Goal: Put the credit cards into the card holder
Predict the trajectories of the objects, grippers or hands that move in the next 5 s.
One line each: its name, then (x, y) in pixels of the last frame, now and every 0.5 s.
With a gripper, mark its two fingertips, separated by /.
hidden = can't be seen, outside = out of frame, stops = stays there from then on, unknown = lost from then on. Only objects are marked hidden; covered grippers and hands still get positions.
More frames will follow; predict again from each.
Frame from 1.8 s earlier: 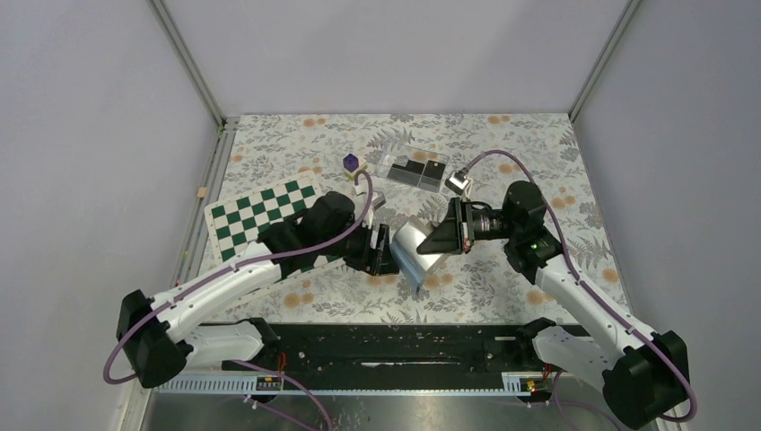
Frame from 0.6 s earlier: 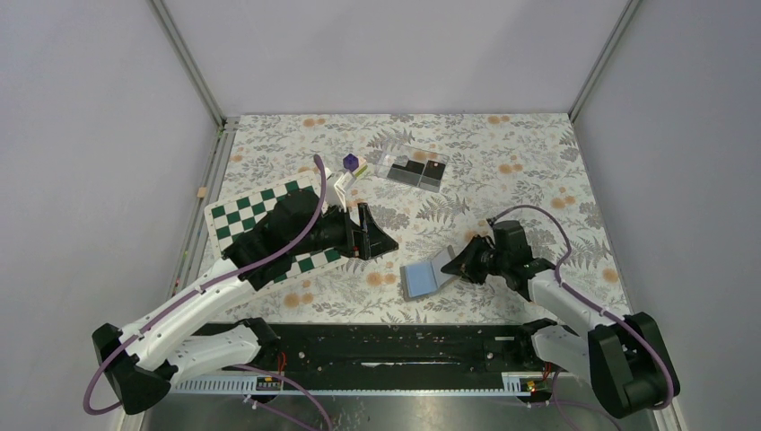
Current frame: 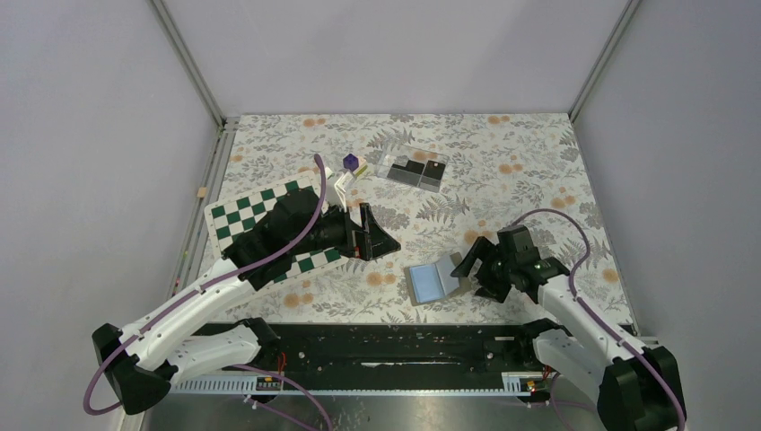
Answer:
clear plastic card box: (414, 169) (414, 169) (414, 169) (414, 169) (414, 169) (414, 169) (414, 169) (414, 169) (414, 169) (414, 169) (415, 186)
black credit card: (433, 174) (433, 174) (433, 174) (433, 174) (433, 174) (433, 174) (433, 174) (433, 174) (433, 174) (433, 174) (436, 191)
robot's left gripper: (376, 239)/(400, 244) (355, 233)/(380, 231) (359, 244)/(383, 238) (413, 276)/(423, 274) (425, 284)/(427, 284) (426, 276)/(426, 276) (402, 257)/(410, 256) (384, 238)/(396, 236) (373, 242)/(386, 241) (368, 251)/(382, 250) (368, 253)/(381, 251)
robot's right gripper: (453, 273)/(475, 291) (464, 261)/(464, 261) (453, 277)/(453, 277) (452, 280)/(452, 280) (459, 283)/(459, 283) (458, 284)/(458, 284) (453, 267)/(454, 268) (435, 230)/(446, 235) (436, 165)/(453, 174) (444, 169)/(453, 174) (449, 185)/(449, 185)

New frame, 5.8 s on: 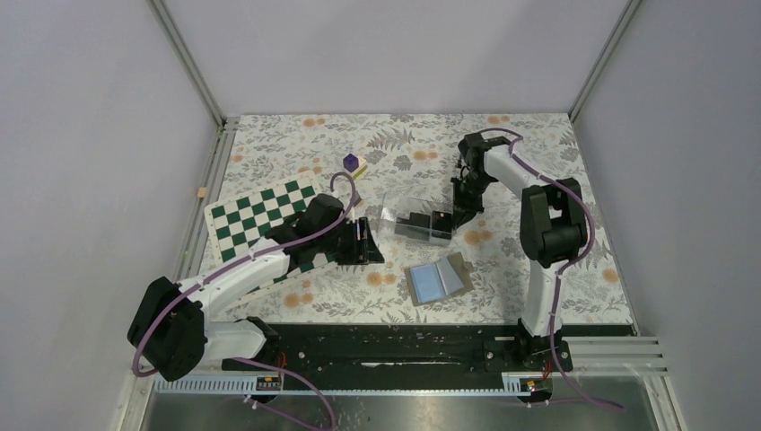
robot's left gripper: (369, 261)/(383, 259) (374, 268)/(387, 266) (392, 282)/(405, 281) (403, 291)/(416, 290) (413, 288)/(426, 287) (425, 291)/(427, 291) stops
robot's right gripper: (452, 228)/(454, 228) (447, 227)/(461, 229) (458, 282)/(473, 284) (452, 275)/(464, 276) (460, 286)/(460, 286) (464, 293)/(464, 293) (471, 293)/(471, 293) (464, 278)/(475, 279) (452, 285)/(452, 285) (463, 289)/(463, 289) (463, 289)/(463, 289)

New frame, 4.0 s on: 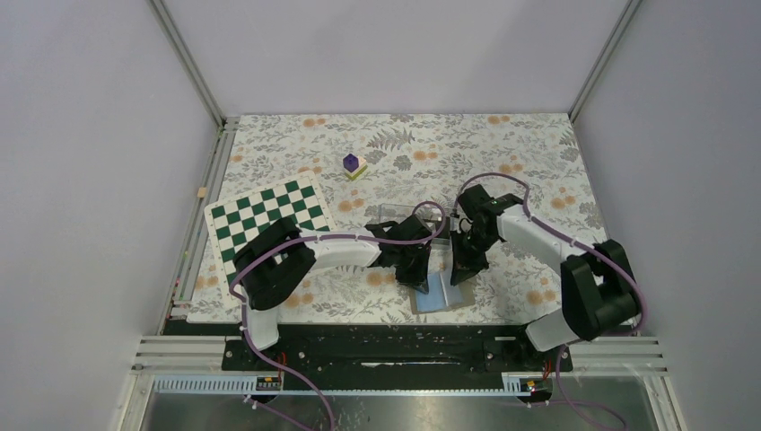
robot's left gripper: (427, 291)/(427, 291) (427, 291)/(427, 291) (427, 291)/(428, 291) (432, 257)/(447, 261) (421, 228)/(434, 226) (426, 226)/(435, 225) stops
robot's right gripper: (452, 283)/(452, 283) (463, 289)/(463, 289) (463, 289)/(463, 289) (452, 266)/(463, 268) (445, 229)/(462, 234) (444, 225)/(454, 229) (448, 230)/(452, 231) stops

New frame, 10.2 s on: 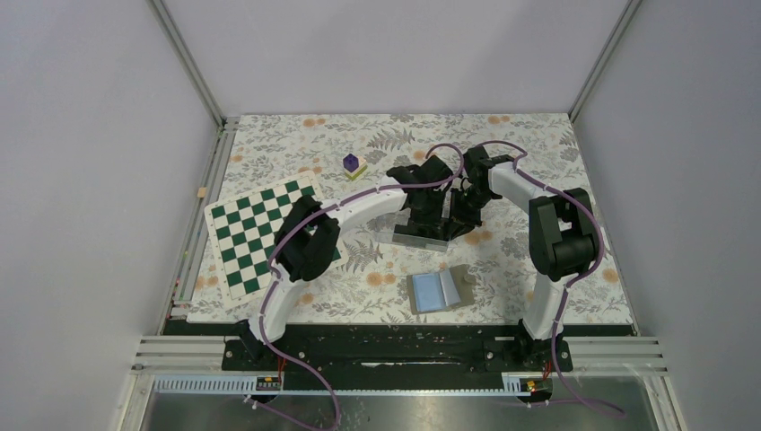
robot's left gripper: (431, 228)/(437, 229) (429, 232)/(431, 232) (429, 231)/(430, 231) (430, 230)/(431, 230) (436, 225)/(437, 225) (435, 230)/(437, 230) (447, 225)/(451, 225) (444, 236)/(449, 235) (437, 234)/(444, 234) (443, 232)/(446, 232) (446, 232)/(450, 233)

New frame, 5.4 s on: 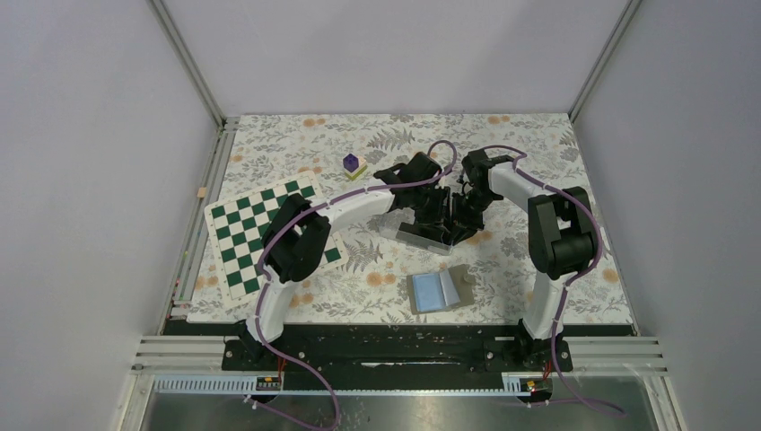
black credit card: (440, 227) (437, 223) (433, 212) (429, 194) (425, 211) (425, 214) (417, 209) (413, 206) stops
robot's left gripper: (447, 231)/(453, 231) (446, 234)/(446, 234) (427, 209)/(427, 209) (427, 199)/(427, 199) (414, 223)/(414, 223) (421, 218)/(421, 218) (410, 212)/(411, 212) stops
robot's right gripper: (448, 243)/(452, 244) (449, 243)/(453, 244) (446, 214)/(465, 221) (450, 207)/(472, 214) (448, 216)/(468, 223) (447, 214)/(465, 219) (439, 199)/(445, 205) (432, 191)/(434, 199) (419, 207)/(420, 210) (417, 207)/(418, 209) (413, 199)/(413, 199)

